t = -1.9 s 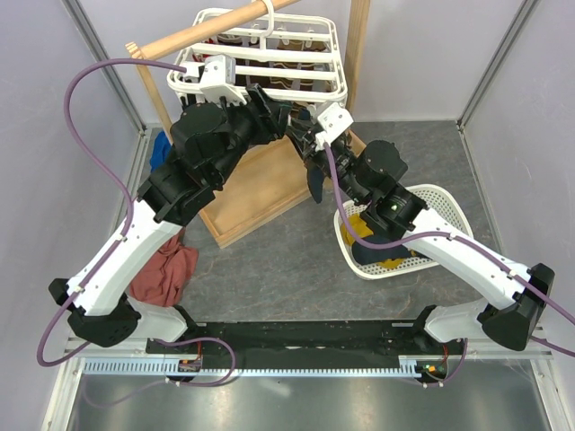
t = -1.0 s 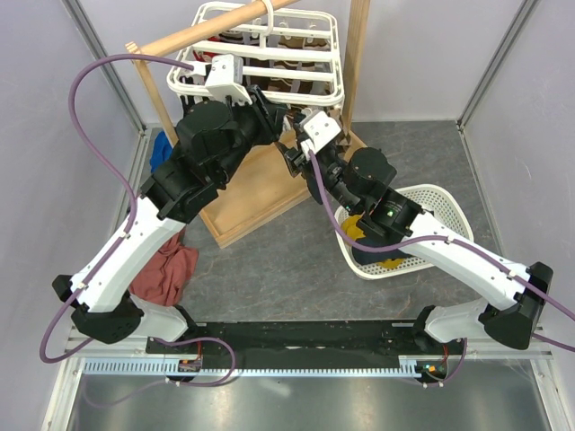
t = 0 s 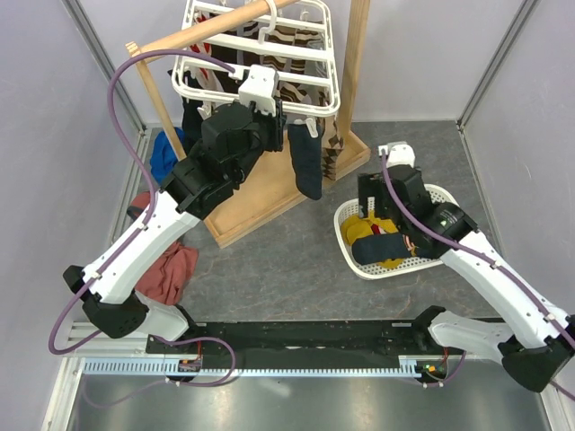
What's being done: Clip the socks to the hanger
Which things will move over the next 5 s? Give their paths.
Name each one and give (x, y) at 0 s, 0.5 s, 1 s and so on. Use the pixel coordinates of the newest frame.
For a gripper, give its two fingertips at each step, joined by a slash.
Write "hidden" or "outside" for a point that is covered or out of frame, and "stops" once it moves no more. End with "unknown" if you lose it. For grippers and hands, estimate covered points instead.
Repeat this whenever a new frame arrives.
navy sock: (305, 160) (313, 158) (311, 156) (311, 157) (306, 156) (307, 158) (308, 161) (307, 158) (311, 156) (315, 156) (317, 156)
navy sock with patterned cuff: (390, 247) (390, 247) (390, 247) (389, 244) (384, 237) (372, 226) (360, 214) (333, 200) (301, 180) (304, 164) (305, 164)
robot's right gripper: (362, 200)/(395, 196) (407, 218)/(427, 230) (415, 233)/(424, 244) (415, 236)/(418, 240) (420, 231)/(420, 231) (407, 194)/(407, 194) (379, 190)/(379, 190) (332, 181)/(332, 181) (293, 165)/(293, 165) (295, 146)/(295, 146) (297, 143)/(297, 143)

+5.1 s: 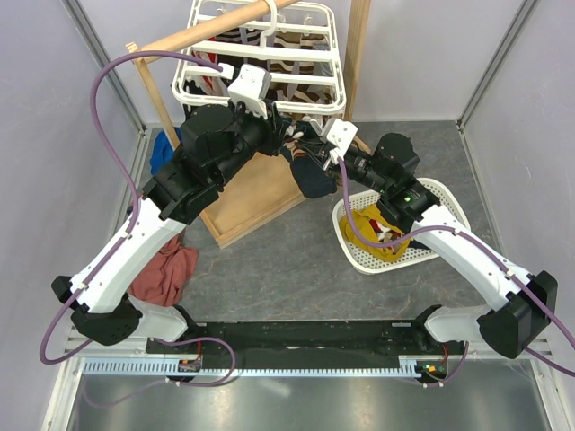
navy sock: (317, 156) (317, 156) (316, 157) (316, 158) (313, 150) (315, 149) (318, 153) (316, 154) (316, 151) (323, 147) (338, 143)
navy sock with patterned cuff: (305, 163) (305, 164) (304, 163) (303, 159) (300, 155) (283, 152) (287, 148) (284, 150) (283, 150) (292, 150) (307, 141)
robot's left gripper: (283, 117)/(290, 119) (282, 119)/(288, 121) (280, 119)/(286, 121) (281, 119)/(287, 121) (266, 123)/(292, 134) (220, 133)/(249, 143) (233, 124)/(259, 130) (243, 113)/(261, 117) (243, 112)/(246, 113) (259, 121)/(262, 122) (280, 116)/(283, 117)
robot's right gripper: (297, 143)/(297, 143) (297, 142)/(297, 142) (297, 140)/(297, 140) (297, 134)/(297, 134) (297, 132)/(297, 132) (296, 138)/(312, 113) (308, 152)/(332, 122) (304, 174)/(326, 145) (277, 191)/(297, 160) (259, 180)/(280, 150) (277, 154)/(291, 128)

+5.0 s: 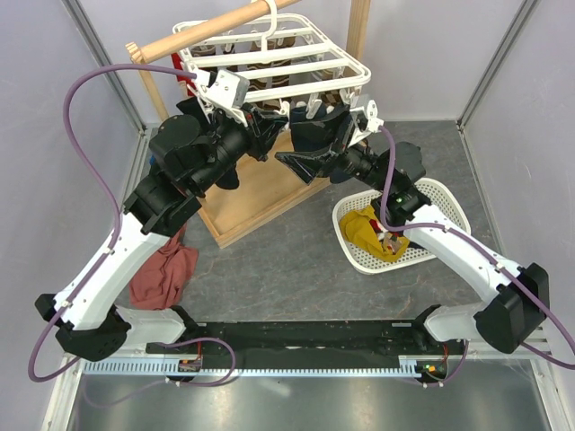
robot's left gripper: (283, 115)/(286, 117) (288, 113)/(291, 115) (293, 114)/(295, 115) (293, 111)/(295, 113) (289, 114)/(292, 116) (258, 113)/(279, 120) (261, 111)/(288, 113) (260, 109)/(286, 107) (266, 110)/(286, 107) (269, 106)/(282, 104) (273, 107)/(273, 107)
robot's right gripper: (278, 154)/(291, 127) (283, 147)/(289, 123) (287, 134)/(292, 112) (288, 128)/(290, 114) (288, 125)/(289, 120) (279, 125)/(282, 120) (282, 120)/(287, 115) (280, 121)/(285, 116) (280, 123)/(285, 118) (280, 125)/(285, 120) (274, 142)/(289, 128)

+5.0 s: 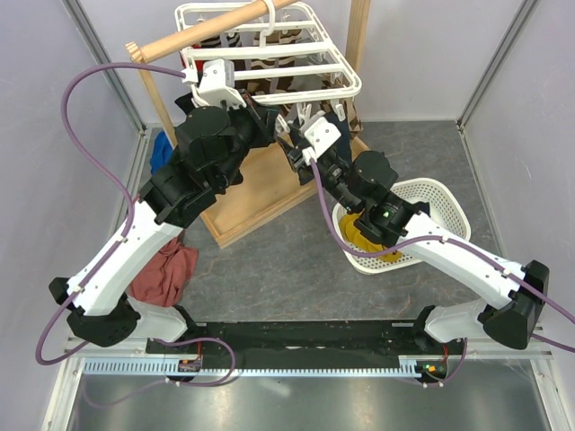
yellow sock: (372, 224) (372, 224) (372, 224) (372, 224) (372, 224) (371, 223) (369, 214) (360, 193) (332, 191) (300, 185) (289, 170)
robot's right gripper: (276, 136)/(287, 125) (306, 168)/(332, 151) (378, 199)/(406, 197) (407, 201)/(425, 214) (401, 211)/(411, 224) (407, 217)/(407, 218) (415, 196)/(415, 196) (385, 164)/(385, 164) (344, 163)/(344, 163) (285, 169)/(285, 169) (287, 146)/(287, 146)

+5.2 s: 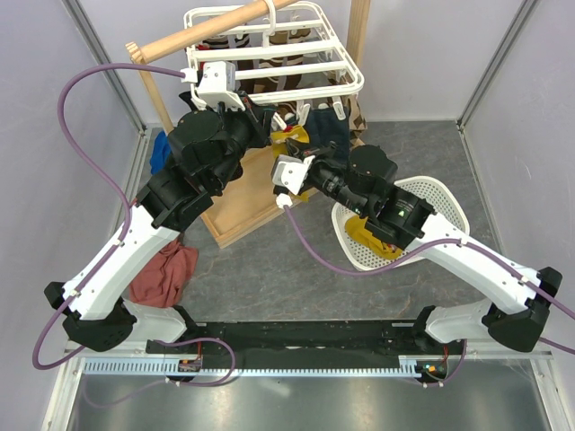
navy sock: (333, 144) (332, 144) (332, 144) (333, 144) (333, 144) (332, 144) (329, 144) (333, 142) (328, 145) (323, 144) (321, 147)
yellow sock: (290, 163) (295, 156) (295, 154) (295, 152) (293, 153) (287, 159) (284, 159) (281, 163) (265, 162) (265, 157) (260, 154)
robot's left gripper: (272, 106)/(272, 106) (272, 107)/(272, 107) (272, 107)/(272, 107) (273, 107)/(273, 107) (273, 106)/(273, 106) (273, 106)/(273, 106) (272, 105)/(272, 105) (264, 107)/(287, 108) (227, 113)/(251, 114) (210, 126)/(233, 127) (220, 125)/(237, 127)
robot's right gripper: (286, 141)/(286, 141) (291, 132)/(291, 132) (291, 130)/(291, 130) (291, 134)/(291, 134) (291, 127)/(291, 127) (289, 129)/(289, 129) (286, 128)/(286, 128) (284, 126)/(284, 126) (279, 140)/(298, 116) (282, 153)/(307, 125) (237, 177)/(260, 147)

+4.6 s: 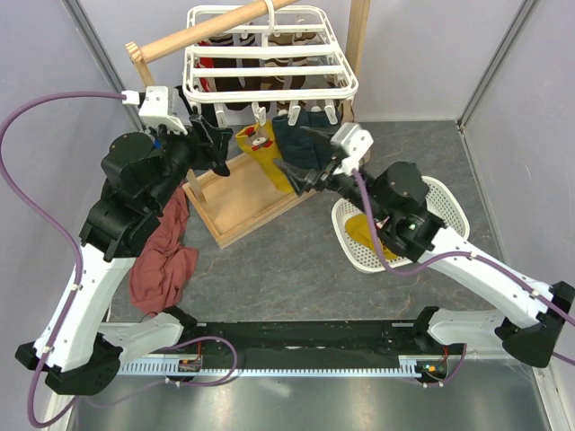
navy sock: (322, 144) (321, 147) (321, 151) (322, 150) (330, 148) (342, 138) (347, 131) (347, 133) (353, 127) stops
navy sock with patterned cuff: (294, 145) (292, 149) (291, 152) (293, 152) (307, 149) (325, 143) (330, 137) (331, 139) (328, 133) stops
yellow sock: (266, 156) (259, 154) (253, 151) (257, 148) (269, 148) (279, 162) (290, 152) (295, 158) (293, 151) (305, 158) (296, 153)
robot's left gripper: (207, 128)/(230, 129) (223, 123)/(239, 126) (232, 109)/(240, 111) (240, 108)/(248, 110) (221, 114)/(233, 118) (227, 121)/(246, 137) (240, 115)/(256, 140) (251, 112)/(265, 132) (261, 108)/(276, 125) (273, 111)/(281, 119) (278, 113)/(283, 118)
robot's right gripper: (275, 159)/(299, 130) (234, 175)/(258, 145) (220, 167)/(246, 141) (217, 145)/(247, 123) (252, 118)/(285, 105) (266, 117)/(299, 103) (267, 122)/(299, 106) (270, 124)/(302, 108) (272, 127)/(304, 110) (280, 138)/(311, 116) (268, 148)/(293, 123)

